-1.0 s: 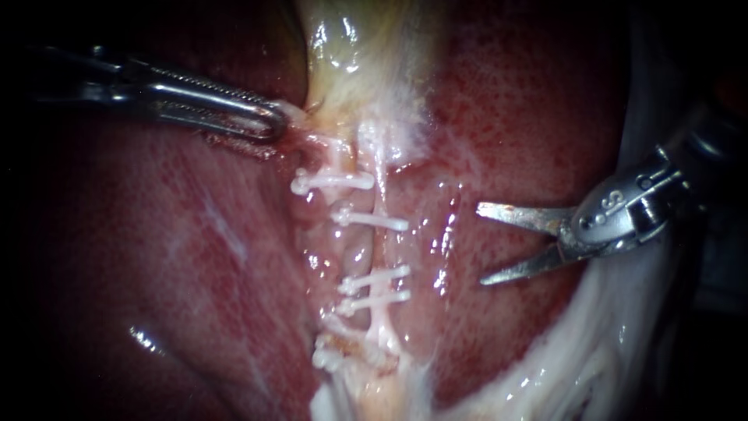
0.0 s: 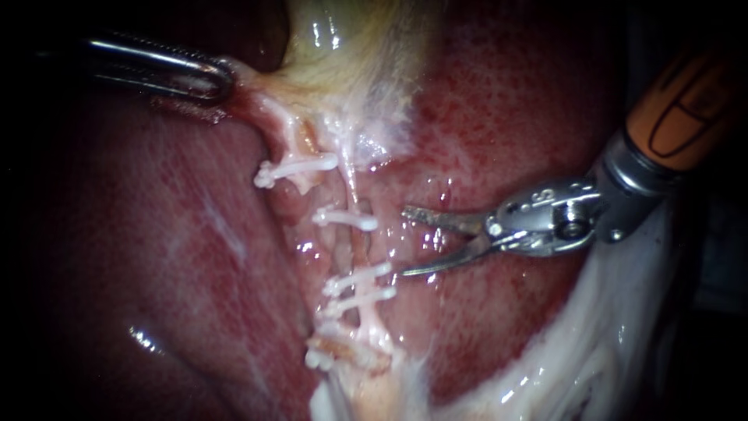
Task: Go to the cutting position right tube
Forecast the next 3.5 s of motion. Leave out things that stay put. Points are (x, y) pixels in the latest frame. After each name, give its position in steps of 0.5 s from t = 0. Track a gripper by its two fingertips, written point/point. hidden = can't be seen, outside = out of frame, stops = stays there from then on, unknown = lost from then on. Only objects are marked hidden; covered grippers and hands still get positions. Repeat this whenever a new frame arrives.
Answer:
thin tube with three white clips: (359, 242) (359, 242) (358, 242) (345, 243) (346, 244) (347, 244) (342, 246) (340, 247)
right gripper: (403, 212)/(396, 274) (366, 228)/(358, 278) (335, 249)/(339, 299) (312, 246)/(313, 292) (299, 247)/(306, 291) (285, 249)/(298, 289) (271, 253)/(288, 292) (262, 256)/(280, 296)

